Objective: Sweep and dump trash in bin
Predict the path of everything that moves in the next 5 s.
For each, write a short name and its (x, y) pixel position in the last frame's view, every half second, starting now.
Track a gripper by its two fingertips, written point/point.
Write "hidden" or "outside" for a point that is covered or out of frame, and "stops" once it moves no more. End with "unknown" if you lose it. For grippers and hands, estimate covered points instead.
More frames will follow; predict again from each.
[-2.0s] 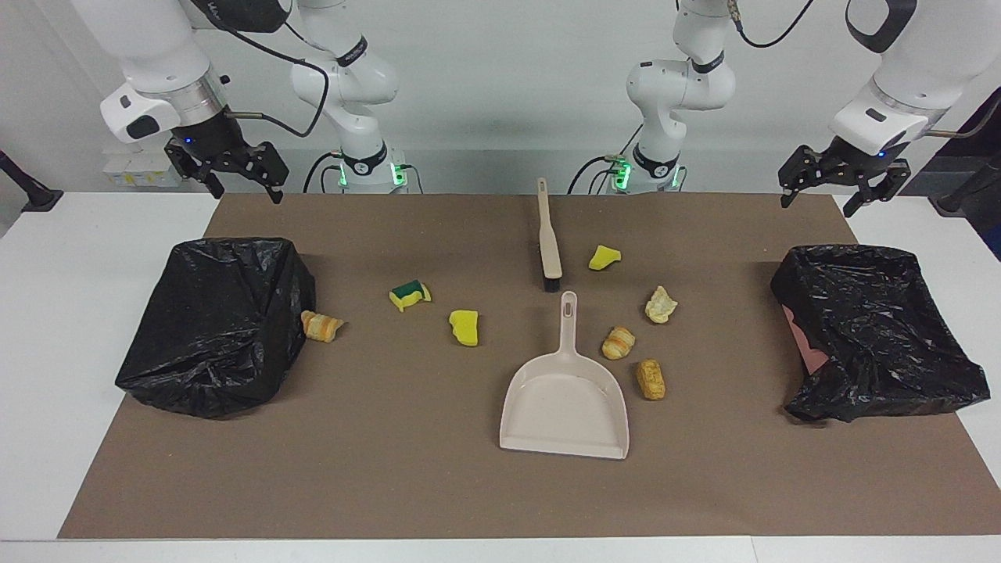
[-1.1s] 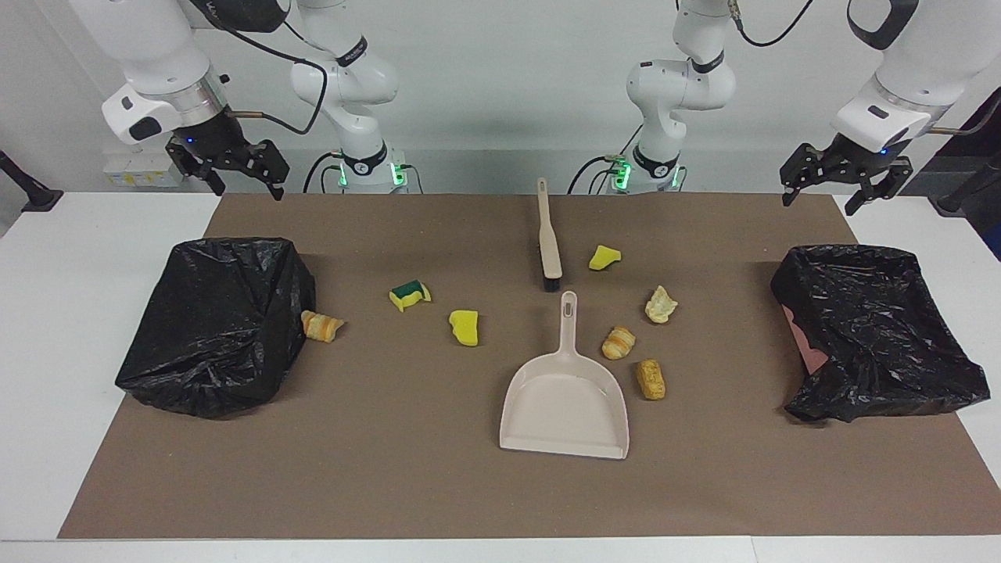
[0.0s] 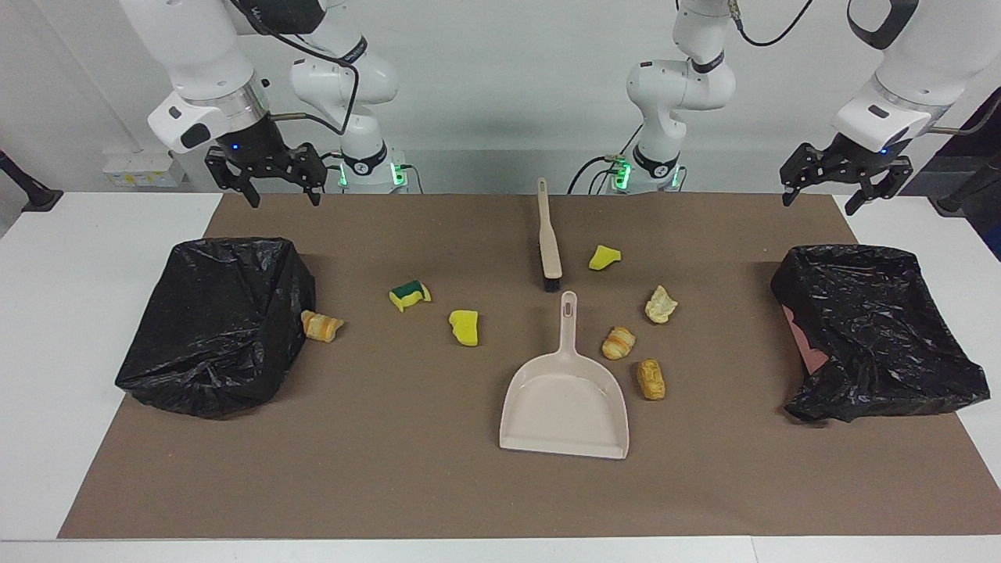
beige hand brush with black bristles: (549, 241) (549, 241) (549, 241) (549, 241) (549, 241) (549, 241) hidden hidden hidden hidden (657, 291)
robot's left gripper: (790, 202)/(848, 209) (790, 202)/(848, 209) (778, 202)/(835, 211) (683, 212)/(734, 219) (606, 212)/(652, 220) (550, 221)/(590, 227) (532, 216)/(568, 221) (526, 210)/(556, 213) (536, 212)/(546, 213) (567, 226)/(578, 226) (642, 252)/(654, 252)
robot's right gripper: (258, 204)/(314, 202) (305, 260)/(361, 254) (379, 305)/(430, 294) (452, 327)/(500, 319) (499, 334)/(546, 330) (521, 339)/(567, 338) (532, 340)/(573, 340) (549, 336)/(578, 335) stops

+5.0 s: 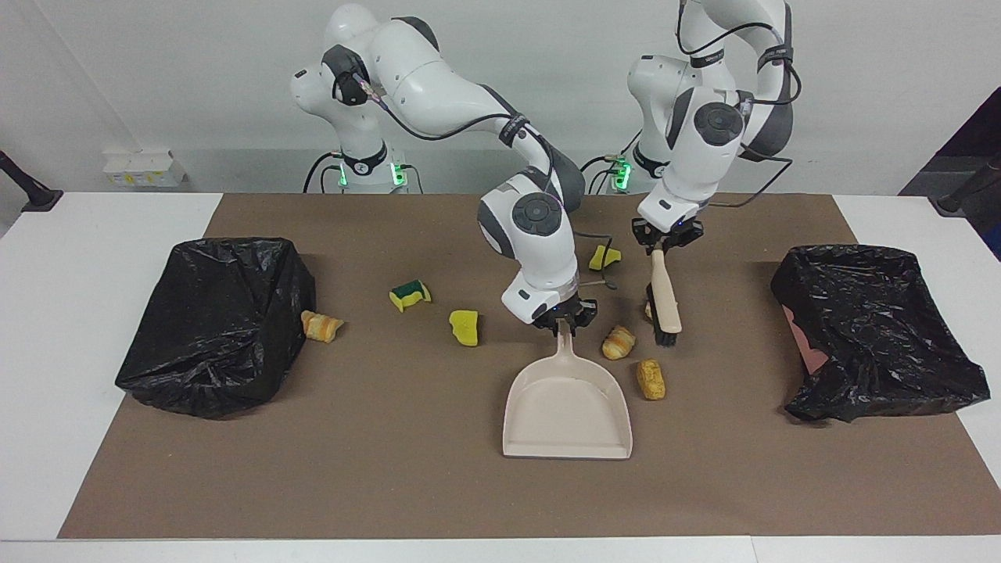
beige dustpan: (566, 397) (557, 390) (548, 382) (534, 359) (526, 334) (512, 313) (515, 304) (510, 289) stops
beige hand brush with black bristles: (663, 292) (680, 294) (697, 295) (730, 310) (729, 351) (693, 342) (676, 328) (618, 307) (574, 285) (577, 283) (675, 344)
small striped croissant: (618, 342) (618, 342) (618, 342) (618, 342) (618, 342) (618, 342) (614, 341) (585, 330) (535, 305) (507, 289) (505, 288)
pale pastry piece: (660, 305) (660, 305) (660, 305) (660, 305) (660, 305) (660, 305) (658, 305) (647, 303) stops
robot's left gripper: (649, 253)/(661, 254) (711, 271)/(723, 272) (696, 248)/(709, 250) (722, 258)/(736, 260) (722, 304)/(735, 307) (695, 300)/(707, 303) (685, 288)/(697, 291) (628, 268)/(639, 272) (584, 247)/(594, 252) (580, 240)/(590, 244) (682, 301)/(695, 305)
robot's right gripper: (557, 334)/(571, 333) (551, 333)/(566, 332) (531, 313)/(547, 311) (490, 298)/(504, 291) (468, 287)/(478, 276) (450, 287)/(455, 275) (456, 287)/(459, 275) (448, 280)/(449, 267) stops

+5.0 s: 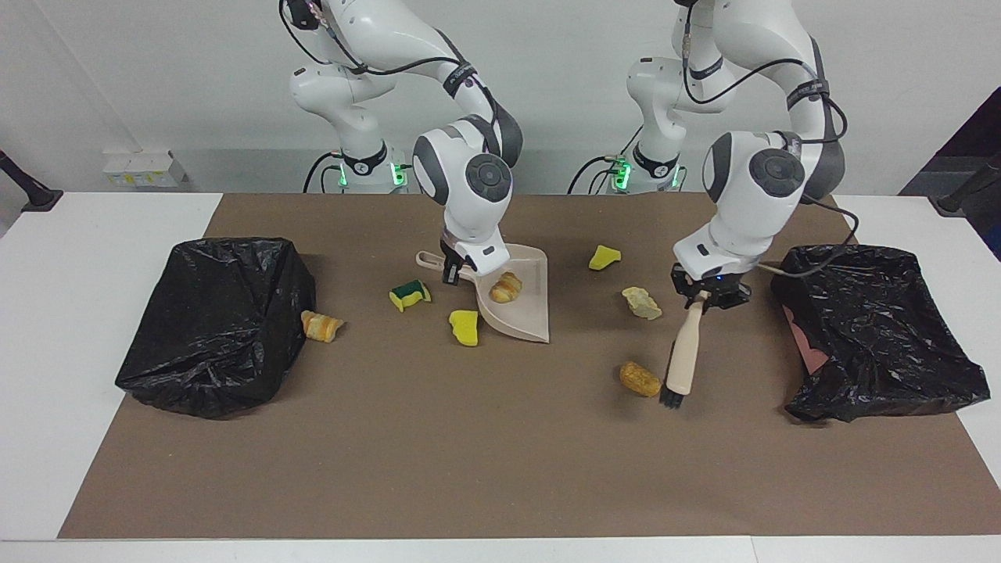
beige hand brush with black bristles: (685, 350) (697, 389) (662, 366) (616, 329) (575, 301) (600, 288) (672, 292) (671, 294) (621, 287) (575, 271) (558, 252)
golden brown bread roll: (640, 378) (640, 378) (629, 373) (583, 345) (534, 309) (526, 306) stops
pale pastry piece: (640, 302) (640, 302) (640, 302) (640, 302) (640, 302) (640, 302) (640, 302) (633, 300) (600, 294) (557, 283) (527, 274)
robot's left gripper: (690, 308)/(703, 312) (707, 346)/(720, 352) (679, 328)/(691, 334) (638, 294)/(648, 301) (596, 264)/(606, 270) (612, 244)/(623, 249) (685, 248)/(697, 250) (650, 257)/(661, 256) (604, 250)/(615, 249) (568, 234)/(579, 235) (540, 215)/(551, 217)

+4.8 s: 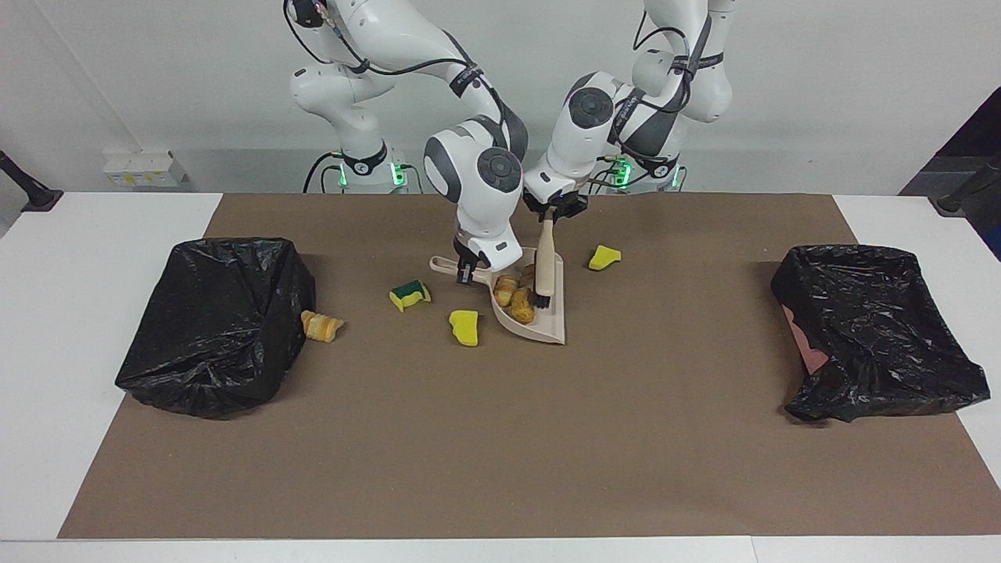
beige hand brush with black bristles: (544, 258) (586, 241) (626, 229) (624, 236) (588, 251) (560, 253) (560, 252) (567, 257) (555, 249) (525, 220) (514, 198)
golden brown bread roll: (521, 305) (537, 300) (543, 299) (545, 299) (545, 301) (542, 304) (541, 305) stops
yellow sponge piece: (604, 257) (604, 257) (604, 257) (599, 258) (569, 270) (542, 274) (539, 274) (542, 278) (539, 278) (529, 267) (526, 255)
robot's left gripper: (540, 220)/(551, 222) (565, 199)/(576, 199) (606, 189)/(616, 185) (600, 205)/(608, 200) (559, 229)/(568, 224) (526, 220)/(536, 218) (550, 219)/(561, 217) (565, 216)/(576, 215) (545, 214)/(556, 214) (523, 186)/(533, 188) (517, 163)/(527, 165)

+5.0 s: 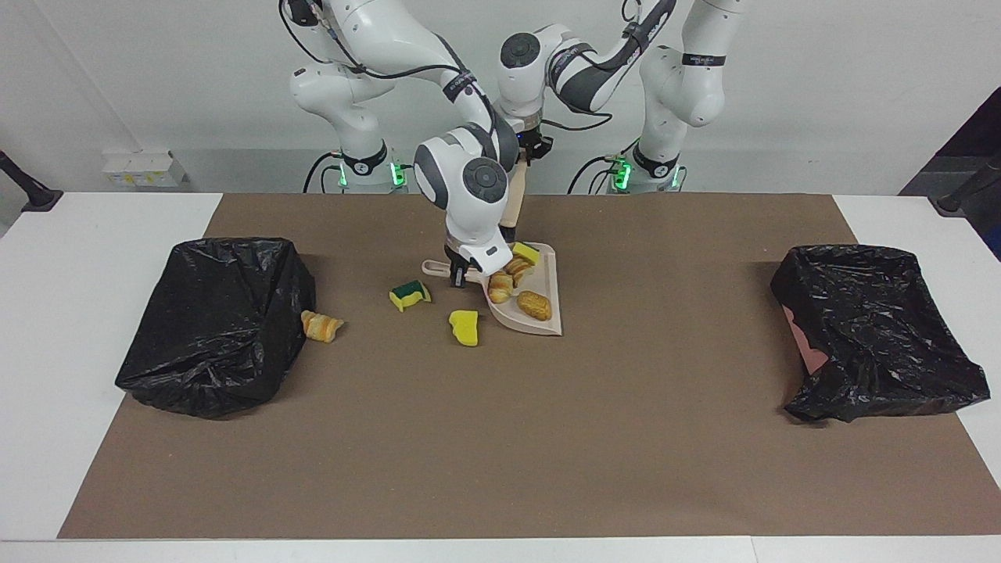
beige dustpan: (513, 288) (508, 292) (489, 294) (435, 289) (350, 300) (275, 302) (204, 291) (162, 280) (139, 269) (123, 260) (131, 260)
beige hand brush with black bristles: (513, 195) (524, 180) (528, 187) (526, 193) (526, 199) stops
small striped croissant: (499, 288) (494, 292) (476, 294) (421, 292) (332, 302) (255, 300) (181, 286) (143, 273) (162, 272) (201, 281) (221, 289)
golden brown bread roll: (533, 305) (529, 311) (511, 314) (456, 309) (362, 322) (281, 323) (205, 313) (172, 303) (215, 298) (247, 302) (246, 306)
pale pastry piece: (518, 271) (513, 274) (497, 274) (443, 267) (364, 281) (292, 281) (225, 272) (194, 265) (209, 271) (235, 279) (247, 281)
yellow sponge piece: (526, 253) (524, 258) (506, 257) (451, 248) (374, 258) (305, 259) (242, 252) (209, 244) (224, 251) (246, 259) (251, 260)
robot's left gripper: (516, 162)/(526, 163) (512, 149)/(522, 148) (514, 158)/(524, 157) (514, 165)/(524, 164) (515, 170)/(525, 170) (519, 180)/(528, 179) (511, 194)/(540, 194) (529, 212)/(569, 215) (601, 210)/(648, 217) (699, 194)/(751, 202) (745, 195)/(802, 203)
robot's right gripper: (454, 282)/(455, 270) (448, 285)/(450, 272) (425, 290)/(428, 277) (360, 290)/(362, 275) (270, 295)/(275, 280) (185, 285)/(194, 270) (104, 261)/(117, 247) (57, 241)/(70, 227) (37, 226)/(49, 212) (15, 217)/(27, 203) (12, 207)/(25, 193)

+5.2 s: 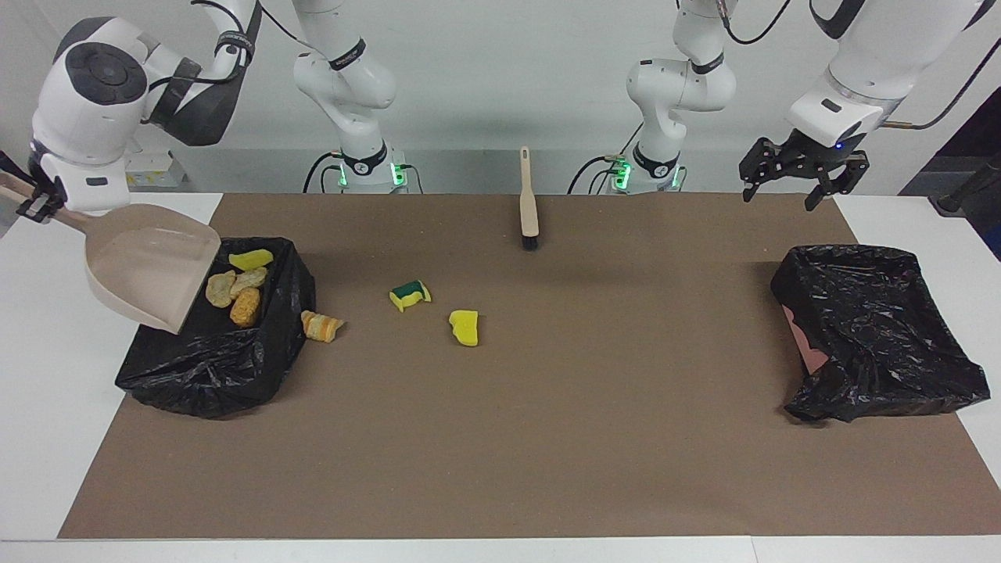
beige dustpan: (142, 261) (229, 278) (330, 316) (397, 349) (457, 361) (499, 369) (528, 371) (540, 371) stops
robot's left gripper: (750, 198)/(808, 205) (756, 200)/(814, 207) (756, 199)/(815, 207) (769, 198)/(828, 204) (788, 185)/(845, 189) (783, 191)/(840, 196) (782, 189)/(839, 195) (782, 190)/(838, 195) (780, 190)/(837, 196) (770, 200)/(829, 207) (689, 239)/(746, 247)
robot's right gripper: (43, 219)/(55, 205) (140, 253)/(151, 240) (260, 288)/(270, 275) (333, 300)/(345, 290) (423, 302)/(438, 296) (490, 300)/(504, 299) (525, 312)/(539, 312) (523, 308)/(557, 306) (519, 278)/(561, 275) (512, 231)/(553, 233) (508, 198)/(546, 202)

